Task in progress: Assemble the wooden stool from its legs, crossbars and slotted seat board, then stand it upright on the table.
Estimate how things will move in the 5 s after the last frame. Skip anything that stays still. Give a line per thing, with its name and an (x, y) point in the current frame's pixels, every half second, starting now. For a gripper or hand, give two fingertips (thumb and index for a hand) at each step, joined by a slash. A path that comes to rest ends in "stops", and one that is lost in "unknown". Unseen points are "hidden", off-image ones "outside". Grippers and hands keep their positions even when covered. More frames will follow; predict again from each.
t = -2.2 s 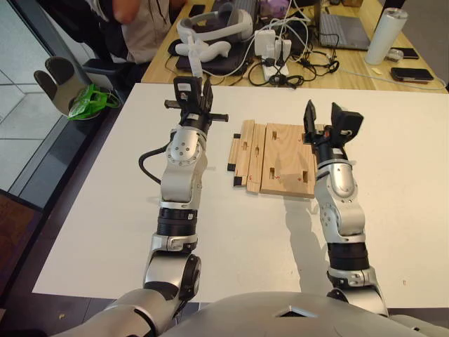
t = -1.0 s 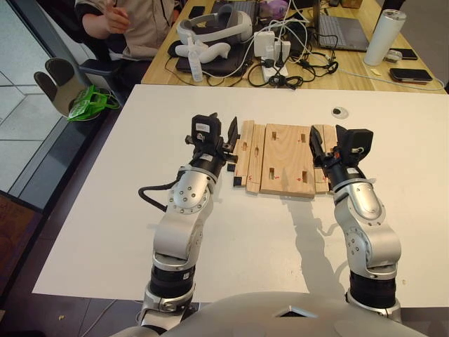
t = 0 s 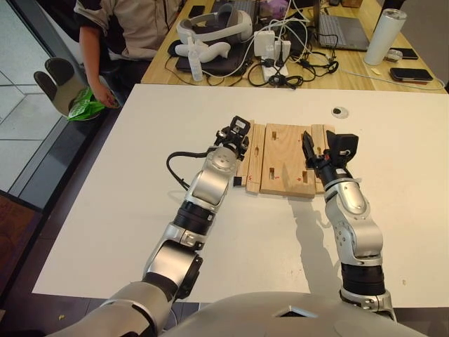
short wooden crossbar with black ends: (234, 152) (234, 152) (234, 153) (234, 153) (234, 153) (231, 153) (229, 152) (229, 152) (233, 141) (245, 111) (257, 82)
left gripper: (230, 133)/(248, 138) (224, 143)/(240, 147) (224, 146)/(239, 150) (223, 146)/(237, 151) (224, 146)/(237, 152) (220, 142)/(235, 149) (215, 144)/(231, 151) (219, 157)/(233, 163) (224, 148)/(237, 153) (235, 122)/(244, 128) (245, 96)/(252, 102)
right gripper: (305, 131)/(328, 131) (304, 127)/(326, 126) (302, 128)/(325, 127) (302, 129)/(324, 128) (301, 130)/(323, 129) (300, 130)/(322, 129) (301, 130)/(323, 129) (301, 130)/(324, 130) (301, 122)/(322, 121) (299, 98)/(317, 97) (297, 74)/(311, 74)
hand on the left: (115, 99)/(114, 107) (116, 99)/(116, 107) (116, 99)/(116, 107) outside outside outside outside outside (121, 12)/(124, 16) (136, 38)/(137, 45) (150, 64)/(149, 74)

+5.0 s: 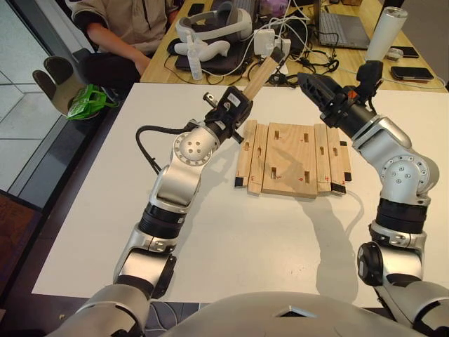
short wooden crossbar with black ends: (257, 82) (257, 110) (265, 124) (267, 127) (266, 127) (283, 115) (313, 104) (285, 123) (260, 127) (294, 127) (356, 130)
left gripper: (245, 96)/(252, 102) (247, 123)/(253, 128) (255, 136)/(261, 139) (257, 137)/(263, 141) (258, 133)/(268, 140) (237, 108)/(257, 115) (200, 84)/(225, 86) (206, 76)/(232, 78) (225, 68)/(250, 70) (210, 66)/(235, 67) (172, 62)/(199, 62)
right gripper: (297, 74)/(311, 74) (275, 129)/(282, 145) (266, 122)/(272, 141) (261, 124)/(266, 134) (259, 127)/(262, 131) (277, 111)/(282, 113) (308, 99)/(315, 97) (282, 121)/(287, 119) (256, 126)/(261, 123) (290, 124)/(296, 122) (354, 124)/(360, 123)
hand on the left: (150, 64)/(149, 74) (136, 20)/(140, 28) outside outside (114, 76)/(104, 83) (138, 80)/(136, 92) stops
hand on the right: outside (145, 38)/(147, 47) (132, 64)/(137, 73) (133, 70)/(138, 77) (135, 69)/(141, 75) (136, 67)/(143, 73) (138, 66)/(144, 71) outside outside outside outside

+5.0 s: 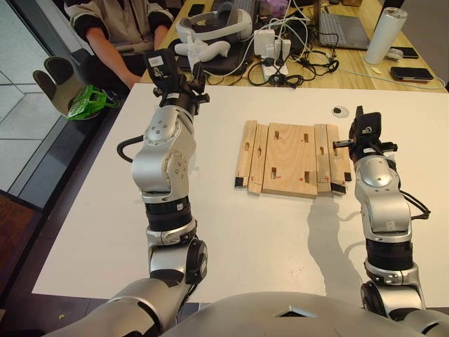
short wooden crossbar with black ends: (356, 130) (342, 134) (341, 128) (301, 122) (331, 132) (332, 134) (331, 134) (336, 133) (334, 130) (331, 138) (313, 137)
wooden leg marked 3: (258, 159) (258, 159) (258, 159) (258, 159) (258, 159) (258, 159) (258, 159) (258, 159) (258, 159) (256, 158) (248, 157)
slotted wooden seat board: (290, 160) (290, 160) (290, 160) (290, 160) (290, 160) (290, 160) (290, 160) (290, 160) (290, 160) (288, 160) (279, 161)
wooden leg marked 4: (323, 158) (323, 158) (323, 158) (323, 158) (323, 158) (323, 158) (323, 158) (326, 159) (325, 159) (321, 163) (310, 172)
left gripper: (172, 62)/(199, 62) (182, 64)/(208, 64) (190, 67)/(216, 68) (194, 67)/(219, 69) (197, 69)/(223, 71) (196, 77)/(221, 79) (203, 86)/(228, 88) (213, 88)/(238, 91) (216, 88)/(241, 90) (216, 88)/(240, 90) (213, 78)/(238, 80)
right gripper: (354, 124)/(360, 123) (341, 128)/(347, 127) (339, 123)/(345, 121) (299, 119)/(305, 117) (332, 127)/(338, 126) (333, 129)/(339, 128) (332, 129)/(338, 128) (336, 127)/(342, 127) (334, 124)/(340, 124) (332, 132)/(338, 132) (312, 133)/(318, 132)

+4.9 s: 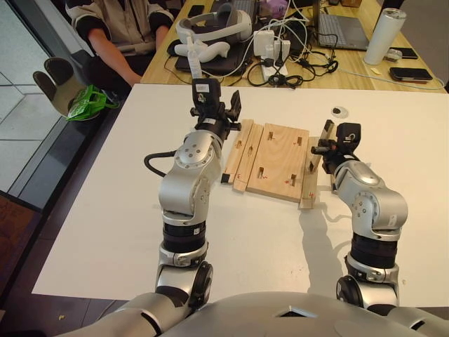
short wooden crossbar with black ends: (321, 146) (280, 100) (271, 102) (290, 95) (327, 134) (328, 136) (333, 143) (327, 137) (328, 139) (328, 146) (322, 146)
left gripper: (213, 88)/(238, 90) (213, 39)/(239, 41) (240, 55)/(266, 58) (231, 56)/(257, 59) (193, 61)/(219, 62) (199, 73)/(223, 75) (206, 76)/(231, 78) (212, 77)/(237, 78) stops
right gripper: (321, 141)/(328, 140) (275, 99)/(281, 96) (267, 100)/(272, 97) (287, 93)/(293, 91) (326, 130)/(333, 129) (328, 131)/(335, 131) (333, 138)/(339, 138) (328, 132)/(333, 133) (329, 133)/(335, 134) (329, 142)/(335, 142) (322, 141)/(328, 142)

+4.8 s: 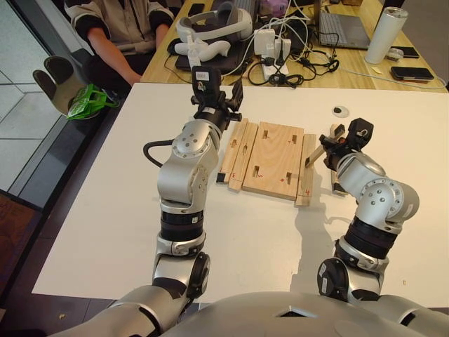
short wooden crossbar with black ends: (325, 146) (317, 145) (314, 145) (316, 145) (299, 130) (282, 116) (273, 107) (289, 98) (314, 88) (319, 96) (332, 186)
wooden leg marked 4: (306, 169) (300, 170) (300, 170) (307, 175) (309, 182) (312, 189) (314, 194) stops
left gripper: (215, 77)/(240, 79) (215, 77)/(240, 79) (213, 78)/(238, 80) (202, 81)/(226, 83) (219, 79)/(242, 82) (236, 77)/(259, 81) (247, 78)/(270, 82) (249, 82)/(272, 86) outside outside (224, 58)/(251, 62)
right gripper: (326, 141)/(331, 142) (317, 141)/(323, 141) (314, 141)/(320, 140) (316, 140)/(322, 140) (297, 127)/(303, 125) (278, 114)/(284, 111) (268, 106)/(274, 103) (285, 96)/(291, 94) (310, 85)/(316, 83) (316, 93)/(321, 91) (328, 181)/(333, 179)
hand on the left: (143, 78)/(141, 88) (133, 75)/(140, 80) (156, 41)/(161, 48) (160, 32)/(166, 40) (146, 35)/(153, 43) (131, 38)/(139, 45) (121, 36)/(127, 42) (118, 29)/(121, 34) outside outside (144, 77)/(142, 88)

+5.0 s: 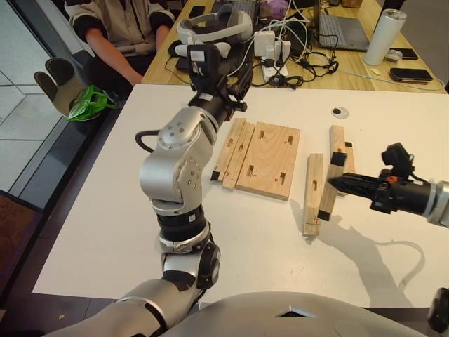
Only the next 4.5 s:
short wooden crossbar with black ends: (332, 186) (321, 200) (317, 217) (321, 191) (300, 145) (277, 130) (259, 122) (260, 116) (261, 112) (269, 103)
wooden leg marked 4: (314, 194) (314, 194) (314, 194) (316, 169) (317, 157) stops
left gripper: (224, 58)/(251, 62) (230, 69)/(255, 73) (230, 70)/(254, 74) (229, 69)/(254, 72) (231, 73)/(255, 76) (246, 80)/(269, 82) (259, 86)/(281, 87) (256, 89)/(278, 87) (255, 90)/(276, 85) (242, 76)/(262, 69)
right gripper: (328, 181)/(333, 179) (317, 195)/(322, 192) (313, 214)/(318, 211) (317, 188)/(322, 186) (295, 142)/(300, 140) (272, 127)/(278, 125) (254, 120)/(260, 117) (255, 114)/(261, 111) (257, 110)/(262, 108) (265, 103)/(270, 100)

